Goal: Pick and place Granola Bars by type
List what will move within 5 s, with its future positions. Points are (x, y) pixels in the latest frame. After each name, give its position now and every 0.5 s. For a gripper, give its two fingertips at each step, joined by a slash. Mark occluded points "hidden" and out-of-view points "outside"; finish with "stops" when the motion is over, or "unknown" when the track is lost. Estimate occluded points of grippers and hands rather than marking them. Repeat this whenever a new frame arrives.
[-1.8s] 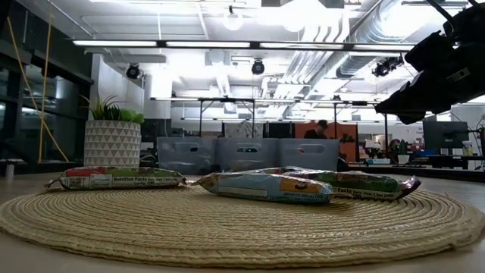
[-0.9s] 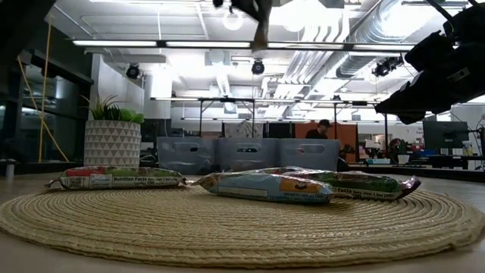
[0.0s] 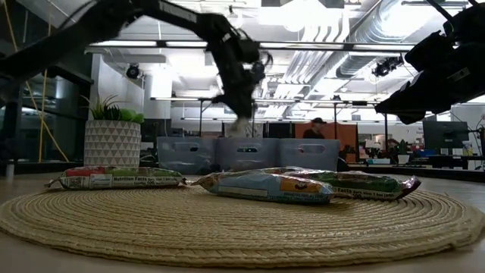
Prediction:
brown-ended granola bar: (239, 127) (242, 158) (244, 163) stops
robot's left gripper: (244, 119)/(249, 117) (247, 155)/(252, 153) (246, 156)/(255, 152) (244, 137)/(256, 131) (247, 92)/(260, 82) (263, 46)/(279, 33) (253, 20)/(273, 8) outside outside outside outside
robot's right gripper: (377, 108)/(377, 108) (377, 108)/(377, 108) (377, 108)/(377, 108) (377, 108)/(377, 108) (377, 108)/(377, 108) (377, 108)/(377, 108) (377, 108)/(377, 108) (377, 108)/(377, 108) (377, 107)/(377, 107) (372, 85)/(372, 85) (376, 66)/(376, 66)

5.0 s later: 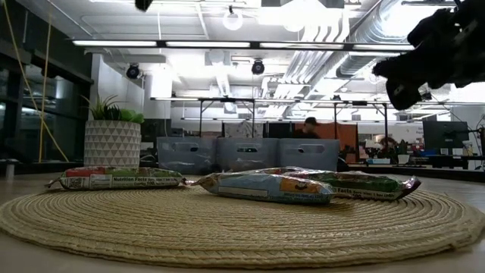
robot's left gripper: outside (180, 5)/outside (167, 15)/outside (165, 13)/outside (153, 23)/outside (150, 37)/(139, 10) (144, 29)/outside (138, 27)/outside (138, 28)/outside (138, 37)/(115, 8) (139, 38)/(116, 9)
robot's right gripper: (376, 66)/(376, 66) (382, 43)/(382, 43) (382, 21)/(382, 21) outside outside outside outside (272, 66)/(282, 71) (284, 122)/(302, 124) (282, 152)/(309, 157) (277, 162)/(307, 169)

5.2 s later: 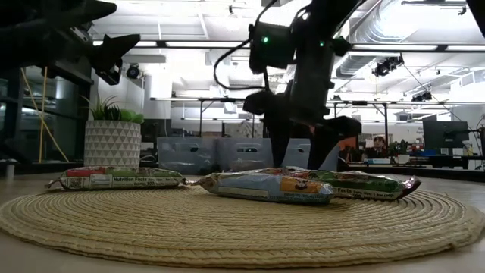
brown-ended granola bar: (294, 174) (294, 174) (300, 174) (301, 174) (292, 173) (280, 173) (278, 173) (276, 173) (276, 171) (279, 164) (260, 99)
green and red granola bar: (118, 178) (118, 178) (118, 178) (113, 179) (109, 179) (106, 179) (100, 180) (94, 180) (89, 181) stops
green and red granola bar: (349, 185) (349, 185) (349, 185) (347, 185) (345, 185) (344, 185) (342, 185) (341, 186) stops
red-ended granola bar: (271, 179) (271, 179) (271, 179) (270, 179) (268, 179) (267, 179) (265, 179) stops
round woven placemat: (241, 221) (241, 221) (241, 221) (239, 223) (238, 224) (237, 225) (236, 226) (234, 228) stops
robot's right gripper: (277, 171)/(307, 177) (279, 179)/(308, 184) (286, 181)/(307, 184) (288, 181)/(303, 183) (285, 178)/(296, 181) (267, 171)/(277, 175) (267, 171)/(277, 175) (268, 178)/(278, 181) (262, 186)/(271, 188) (261, 170)/(265, 171) (220, 88)/(224, 92)

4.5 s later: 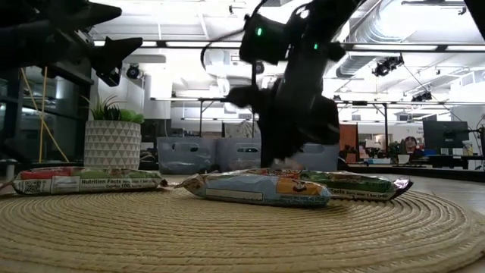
brown-ended granola bar: (279, 164) (260, 99) (242, 35) (249, 65) (252, 98) (251, 131) (249, 153) (249, 159) stops
robot's left gripper: (142, 42)/(121, 14) (142, 40)/(121, 12) (141, 41)/(121, 12) (141, 41)/(121, 12) (142, 42)/(121, 14) (141, 55)/(121, 28) (137, 82)/(118, 59) (132, 97)/(114, 76) stops
robot's right gripper: (261, 170)/(265, 171) (220, 88)/(224, 92) (236, 24)/(238, 27) (253, 58)/(255, 60) (235, 93)/(237, 94) (245, 143)/(247, 144) (244, 143)/(250, 144) (235, 107)/(242, 109) (225, 21)/(229, 30) outside outside/(251, 37)

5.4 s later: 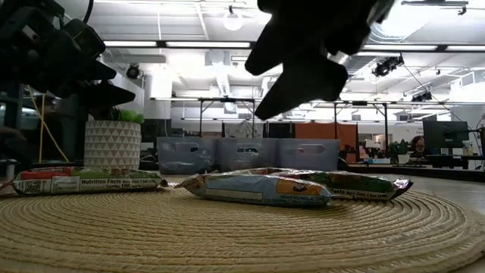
blue granola bar: (258, 190) (271, 180) (274, 178) (276, 179) (270, 170) (251, 146) (201, 37) (211, 23) (238, 36) (241, 67) (256, 141)
robot's right gripper: (245, 69)/(254, 111) (247, 171)/(255, 185) (248, 186)/(260, 192) (254, 191)/(263, 194) (257, 192)/(263, 195) (233, 158)/(238, 163) (172, 27)/(177, 33) outside (236, 38)/(239, 38) (235, 69)/(238, 70) (246, 140)/(249, 141)

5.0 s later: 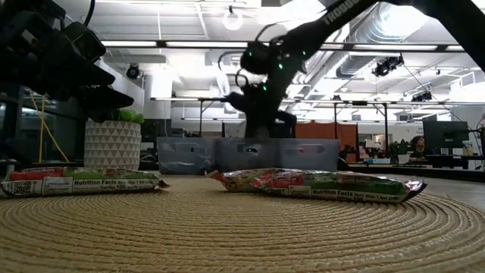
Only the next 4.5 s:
blue granola bar: (256, 141) (252, 153) (249, 159) stops
robot's right gripper: (246, 140)/(249, 141) (245, 142)/(251, 144) (222, 100)/(231, 107) outside outside outside outside (129, 75)/(128, 88) (117, 90)/(114, 94) (115, 143)/(110, 142)

